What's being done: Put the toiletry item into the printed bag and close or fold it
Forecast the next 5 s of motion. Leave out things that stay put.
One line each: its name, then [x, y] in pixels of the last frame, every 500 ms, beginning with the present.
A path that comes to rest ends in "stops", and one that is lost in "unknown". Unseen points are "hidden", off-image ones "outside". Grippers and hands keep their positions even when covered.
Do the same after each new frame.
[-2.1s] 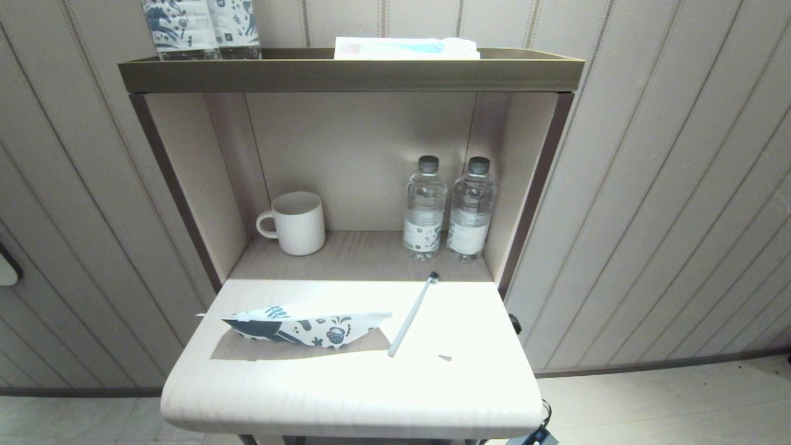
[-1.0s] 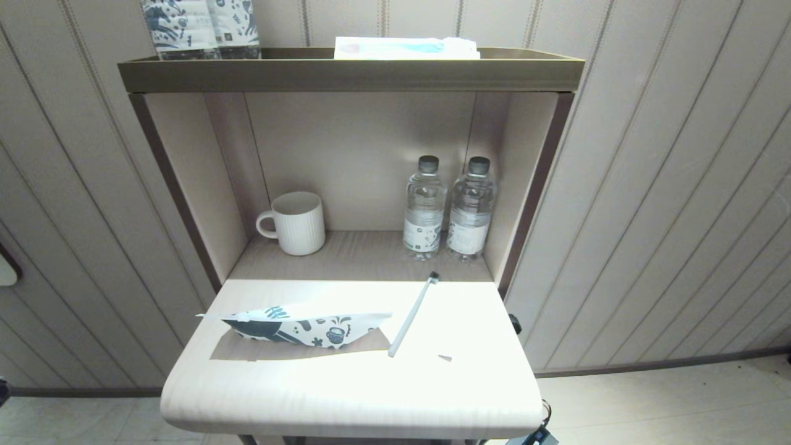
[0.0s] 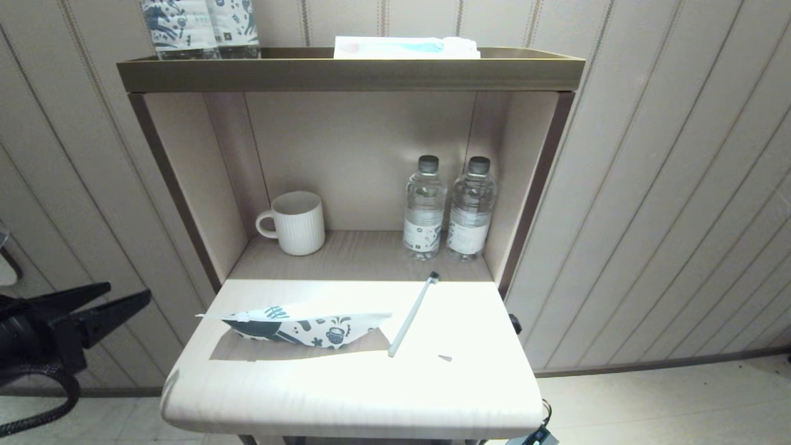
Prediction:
robot's left gripper: [108, 303] [127, 310] [104, 326] [110, 326] [120, 351] [136, 352] [166, 345] [192, 342] [226, 340] [248, 336] [251, 327]

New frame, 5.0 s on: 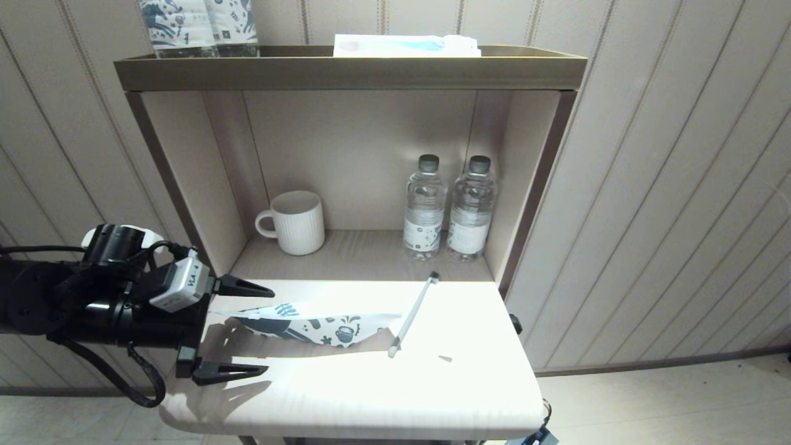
blue and white printed bag: [310, 325] [309, 326] [307, 328] [275, 336] [253, 341] [286, 341] [294, 331] [317, 331] [342, 331] [386, 337] [424, 344]
robot's left gripper: [251, 327] [250, 329] [248, 328] [204, 350] [183, 342] [213, 339] [227, 325] [249, 324] [276, 322] [318, 324] [355, 327]
robot's right gripper: outside outside outside outside outside outside outside outside outside outside [527, 227]

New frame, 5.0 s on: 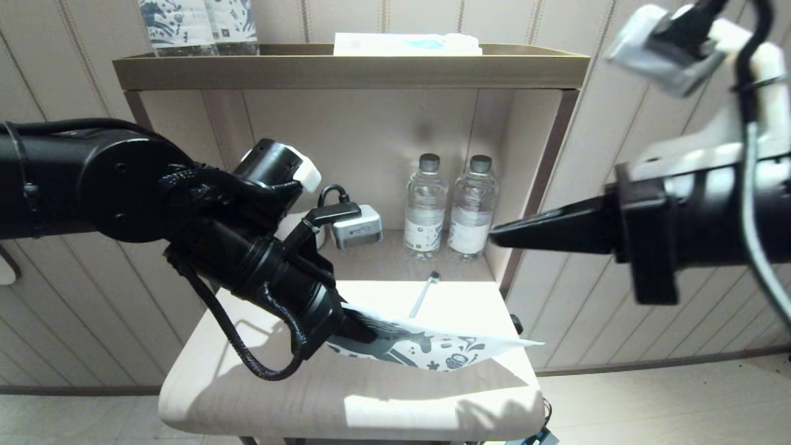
blue and white printed bag: [424, 344] [417, 347] [406, 334] [396, 323] [392, 318] stops
robot's left gripper: [355, 327] [349, 333] [339, 316] [336, 310] stops
robot's right gripper: [527, 227] [442, 276] [401, 283] [384, 310] [375, 310] [376, 311] [381, 301] [383, 251] [404, 221] [425, 269] [411, 276]

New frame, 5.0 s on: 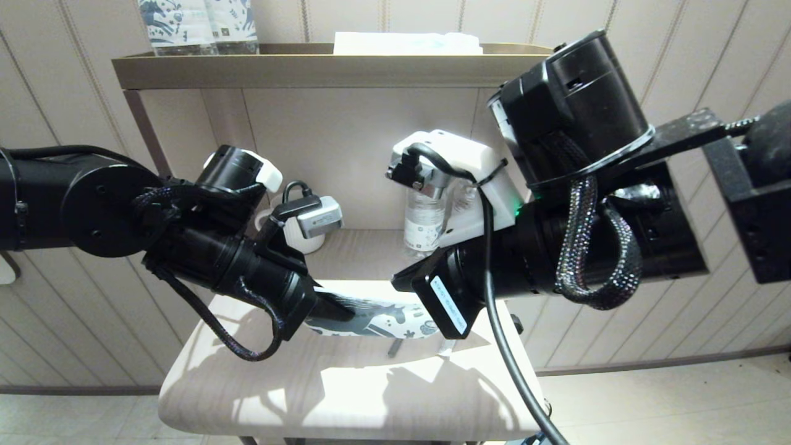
blue and white printed bag: [392, 316] [393, 316] [395, 316] [404, 318] [406, 332] [408, 339] [409, 340] [410, 340] stops
robot's right gripper: [411, 276] [396, 289] [376, 284] [377, 278] [372, 269] [378, 275] [382, 282] [382, 286] [381, 289] [419, 300] [482, 314]

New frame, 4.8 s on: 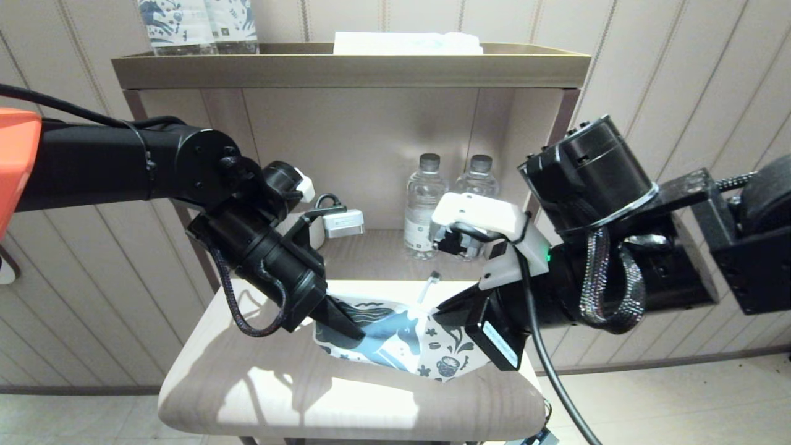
robot's right gripper: [457, 306] [511, 324] [528, 327] [526, 332] [516, 328] [512, 332] [512, 341] [501, 332] [500, 330] [501, 333] [503, 338]

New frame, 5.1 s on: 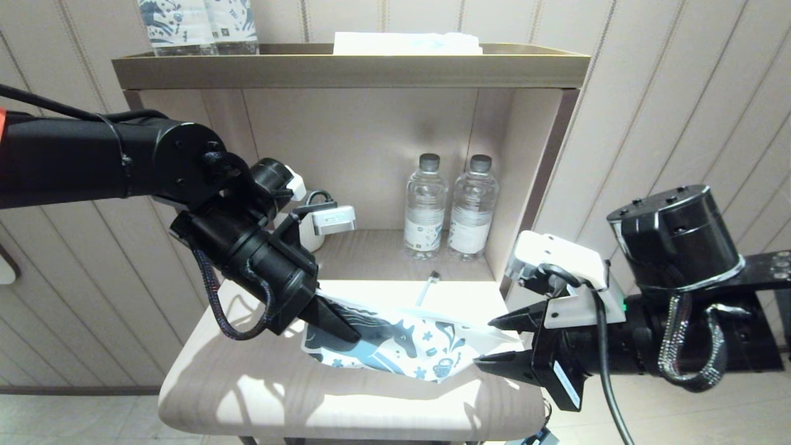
blue and white printed bag: [404, 340] [401, 341] [397, 339] [393, 336] [394, 338] [392, 339] [391, 338] [390, 341] [386, 345] [390, 341] [401, 337]
robot's right gripper: [503, 339] [508, 347] [495, 341] [484, 338] [483, 341] [481, 335] [480, 339] [478, 338] [445, 332] [466, 333] [486, 344]

